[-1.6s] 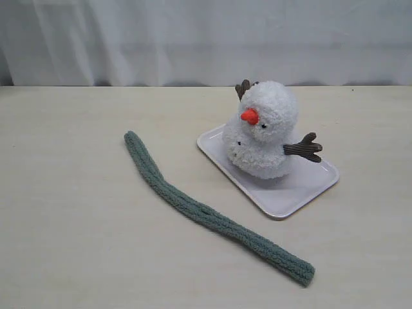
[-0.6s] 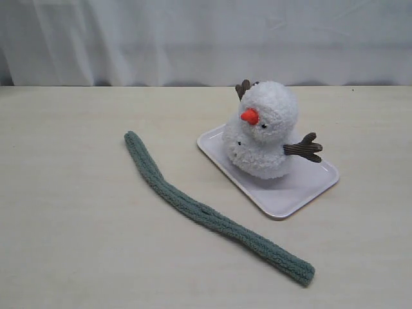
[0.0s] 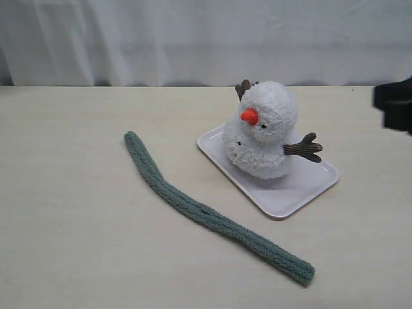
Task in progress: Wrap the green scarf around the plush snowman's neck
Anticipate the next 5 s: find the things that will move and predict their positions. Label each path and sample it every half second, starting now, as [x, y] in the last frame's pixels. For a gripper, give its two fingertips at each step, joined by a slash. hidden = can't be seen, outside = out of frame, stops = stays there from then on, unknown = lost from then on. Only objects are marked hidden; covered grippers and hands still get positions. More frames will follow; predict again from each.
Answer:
green scarf: [210, 215] [210, 215] [210, 215] [211, 213] [214, 184] [216, 117] [263, 87] [266, 76] [255, 68] [223, 76] [243, 107]
robot's right gripper: [369, 96]/[409, 88] [204, 174]/[231, 157] [167, 204]/[194, 184] [179, 212]/[199, 190] [194, 194]/[195, 192] [200, 74]/[203, 72] [280, 26]/[283, 23] [254, 16]/[256, 13] [249, 8]/[251, 5] [232, 10]/[235, 8] [257, 55]/[258, 52]

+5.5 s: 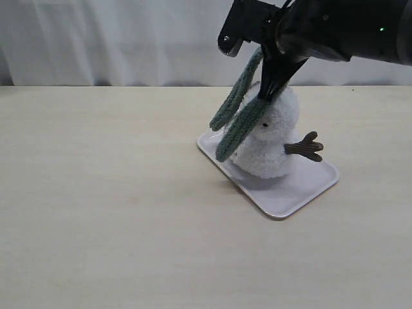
green scarf: [245, 106] [261, 87] [252, 116] [246, 128] [263, 118] [266, 120] [267, 124] [269, 128] [268, 133] stops
robot's right gripper: [275, 55]/[276, 52] [275, 37]/[278, 34] [258, 70]/[260, 67] [254, 74]/[255, 71] [274, 64]/[276, 61] [282, 75]/[284, 73] [282, 95]/[300, 77] [289, 94]/[311, 87] [294, 111]/[296, 111] [300, 97]/[304, 96] [302, 108]/[319, 103]

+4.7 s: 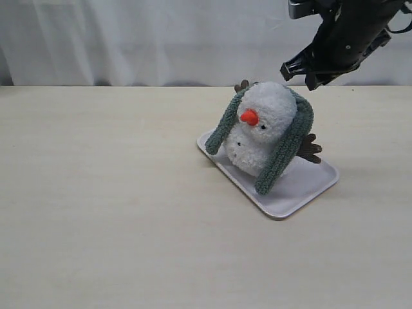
green scarf: [269, 133] [267, 135] [267, 141] [266, 141] [267, 140] [268, 140] [263, 140] [253, 142] [245, 145] stops
white plush snowman: [264, 131] [264, 131] [264, 132] [263, 131] [264, 131] [264, 131] [260, 131] [251, 135] [243, 142] stops
white rectangular tray: [268, 166] [268, 166] [268, 166] [268, 166] [268, 166] [268, 166] [264, 166] [251, 169] [236, 171] stops
robot's right gripper: [307, 87]/[320, 82] [294, 117]/[304, 114] [293, 134]/[295, 133] [292, 123]/[302, 119] [341, 141]/[364, 146] [326, 172]/[347, 178] [331, 169]/[335, 170] [317, 149]/[320, 147] [287, 143]/[288, 141] [284, 135]/[296, 127] [300, 154]/[316, 156]

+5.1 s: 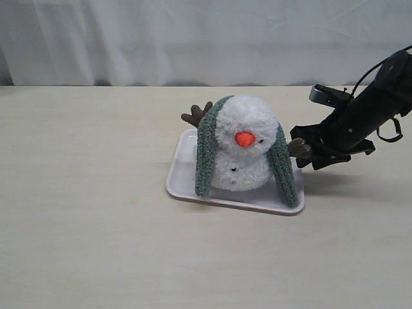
green scarf: [243, 149] [243, 149] [243, 149] [248, 158] [249, 157] [249, 157] [249, 157] [250, 163] stops
white plush snowman: [243, 143] [243, 143] [243, 143] [244, 154] [245, 154] [245, 154] [245, 154] [247, 156] [247, 155] stops
white rectangular tray: [236, 171] [236, 171] [236, 171] [238, 181] stops
robot's right gripper: [297, 163]/[313, 166] [296, 170]/[312, 174] [290, 170]/[302, 173] [292, 165]/[295, 165] [294, 159]/[308, 159] [314, 114]/[334, 112] [261, 70]/[263, 70] [230, 97]/[232, 96] [223, 118]/[226, 117] [217, 105]/[239, 100] [201, 203]/[237, 186]

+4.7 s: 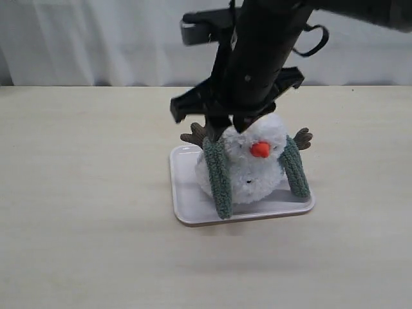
green scarf: [250, 164] [250, 164] [250, 164] [252, 164] [257, 165] [261, 168] [257, 169] stops
robot's right gripper: [207, 140]/[234, 131] [205, 210]/[240, 196] [207, 219]/[240, 206] [227, 210]/[230, 209] [289, 211]/[292, 209] [302, 213]/[304, 210] [294, 244]/[312, 222] [232, 187]/[235, 185] [215, 130]/[218, 128] [219, 150]/[221, 149] [214, 130]/[217, 129]

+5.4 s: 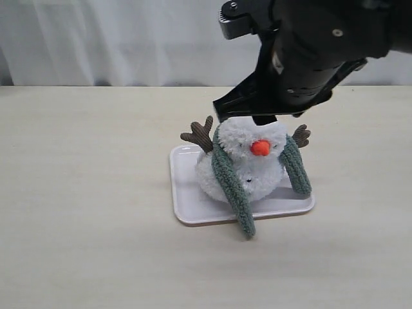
green scarf: [256, 172] [256, 172] [256, 172] [256, 172] [262, 174] [247, 180] [244, 176] [249, 173] stops
robot's right gripper: [255, 116]/[288, 104] [311, 163]/[346, 152] [282, 180]/[308, 167] [289, 184]/[300, 178] [316, 191]/[319, 190] [270, 220]/[272, 219] [251, 214]/[276, 206] [253, 246]/[276, 235] [335, 139]/[337, 137] outside [356, 193]/[386, 187]

